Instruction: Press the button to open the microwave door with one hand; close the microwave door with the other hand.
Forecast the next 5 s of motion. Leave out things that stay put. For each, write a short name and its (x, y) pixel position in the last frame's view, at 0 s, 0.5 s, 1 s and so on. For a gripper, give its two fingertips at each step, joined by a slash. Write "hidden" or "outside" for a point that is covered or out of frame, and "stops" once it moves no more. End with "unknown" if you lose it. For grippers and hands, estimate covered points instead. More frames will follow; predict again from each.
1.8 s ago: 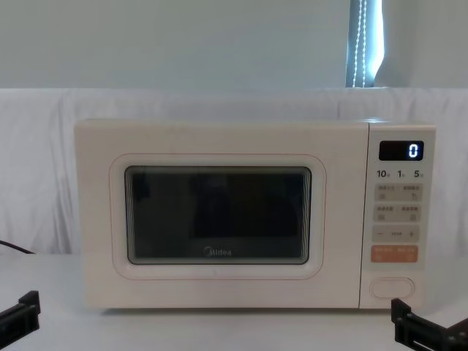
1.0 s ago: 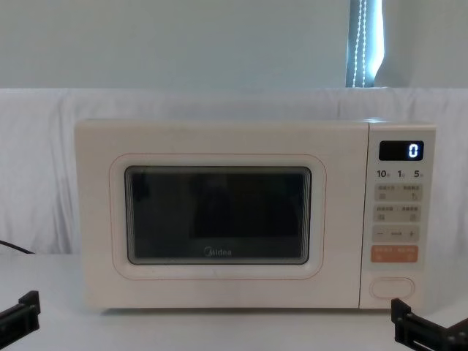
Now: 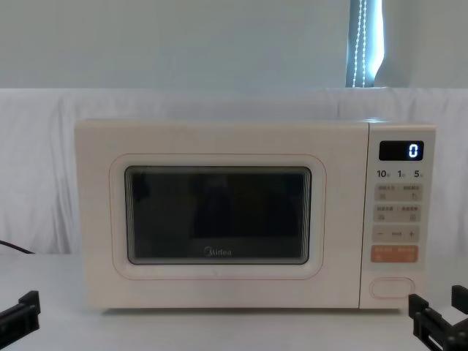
right gripper: (413, 305)/(456, 296) (434, 303)/(442, 301) (434, 304)/(441, 303) (425, 297)/(431, 295) (411, 295)/(418, 295) (406, 292)/(412, 291) (401, 288)/(407, 287) (396, 288)/(402, 287) stops

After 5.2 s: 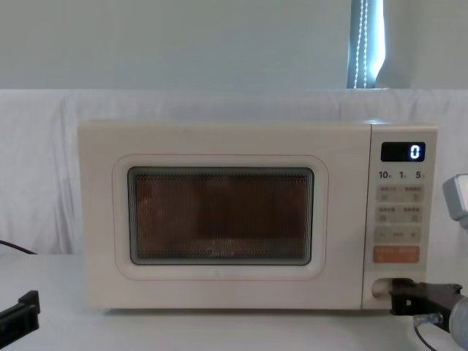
cream microwave door: (224, 216) (210, 236) (171, 240) (143, 240) (137, 240) stops
left gripper: (34, 301)/(0, 298) (34, 301)/(0, 298) (34, 301)/(0, 298) (34, 301)/(0, 298) (34, 301)/(0, 298) (34, 301)/(0, 298) (29, 301)/(0, 298) (22, 301)/(0, 298) (15, 301)/(0, 298) outside outside
right gripper: (394, 287)/(400, 287) (398, 287)/(404, 286) (405, 286)/(411, 286) (419, 288)/(425, 287) (423, 281)/(429, 280) (426, 277)/(432, 276) stops

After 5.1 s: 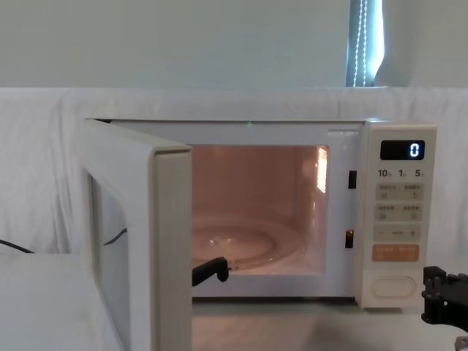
cream microwave door: (137, 240) (145, 240) (152, 240) (159, 240) (202, 238) (225, 234) (228, 233) (228, 233) (229, 232) (230, 227) (229, 221)
left gripper: outside outside outside (113, 176)/(105, 175) (156, 163)/(149, 162) (196, 153)/(189, 151) (199, 152)/(193, 151) (200, 152)/(193, 151) (206, 150)/(200, 149) (219, 146)/(212, 145) (230, 137)/(224, 136)

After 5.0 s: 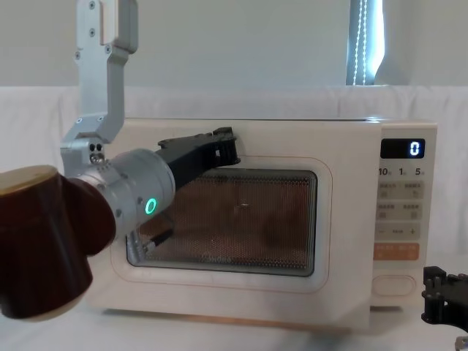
left gripper: (230, 137)/(224, 136) (234, 137)/(227, 137) (235, 138)/(229, 137) (236, 139)/(230, 138) (238, 140)/(231, 139) (232, 141)/(226, 140) (207, 165)/(200, 164) (175, 197)/(168, 196) (140, 226)/(132, 224) (126, 238)/(118, 236) (122, 242)/(115, 241)

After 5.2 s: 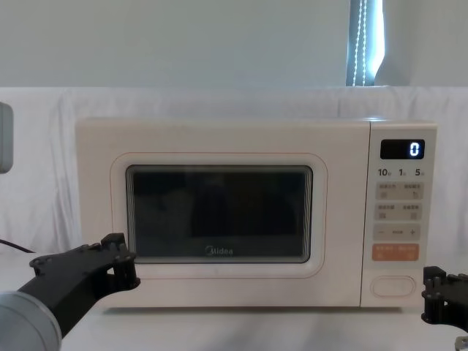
left gripper: (121, 243)/(114, 243) (121, 243)/(114, 243) (121, 243)/(115, 243) (121, 243)/(115, 243) (121, 243)/(115, 243) (123, 243)/(114, 243) (140, 244)/(102, 242) (159, 248)/(87, 243) stops
right gripper: (426, 276)/(433, 276) (426, 276)/(433, 276) (422, 276)/(435, 274) (411, 277)/(443, 272) (398, 278)/(455, 270) (394, 279)/(460, 270) stops

